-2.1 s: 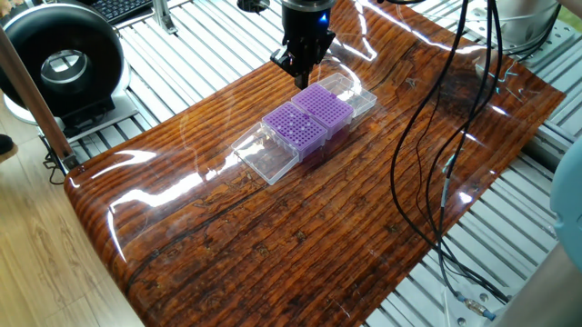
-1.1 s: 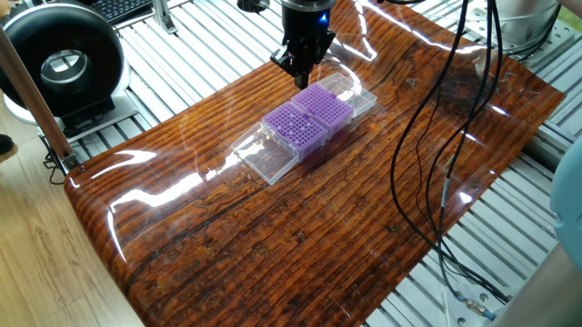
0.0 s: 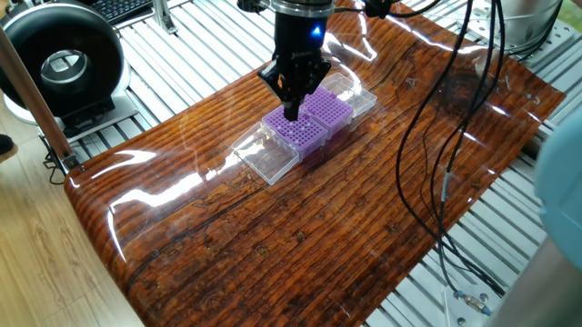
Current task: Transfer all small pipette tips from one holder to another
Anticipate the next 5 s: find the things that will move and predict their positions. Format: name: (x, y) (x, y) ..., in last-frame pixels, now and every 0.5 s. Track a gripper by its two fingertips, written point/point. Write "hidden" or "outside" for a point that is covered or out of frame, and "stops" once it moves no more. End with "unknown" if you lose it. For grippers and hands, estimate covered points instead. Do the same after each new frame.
gripper: (297, 76)/(297, 75) (306, 52)/(316, 44) (328, 38)/(337, 30) (310, 40)/(320, 31) (294, 47)/(305, 38) (284, 47)/(297, 39) (273, 47)/(285, 40) (264, 48)/(277, 41) (262, 56)/(273, 50) (274, 56)/(275, 56) (289, 61)/(290, 60)

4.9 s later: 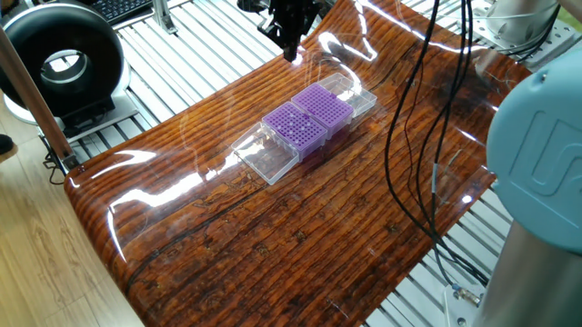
gripper: (285, 59)/(286, 59) (289, 61)/(290, 61) (287, 67)/(296, 61) (289, 86)/(300, 78) (278, 109)/(291, 100) (272, 125)/(285, 116) (277, 129)/(288, 121) (283, 125)/(284, 125) (288, 124)/(289, 123) (289, 129)/(296, 124) (294, 137)/(303, 130)

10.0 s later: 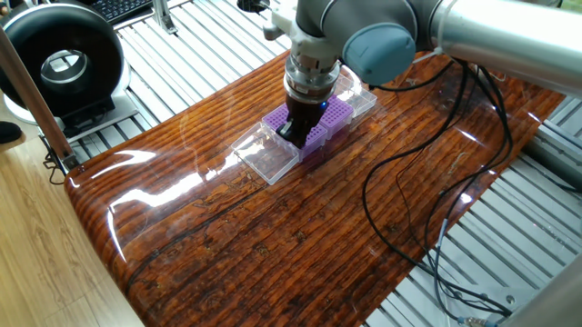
gripper: (295, 145)/(299, 142) (297, 141)/(297, 141) (298, 138)/(298, 138) (299, 136)/(300, 136) (301, 133)/(302, 132) (304, 128)/(305, 128) (305, 121)/(306, 121) (312, 110)/(313, 109) (322, 100)/(323, 99) stops

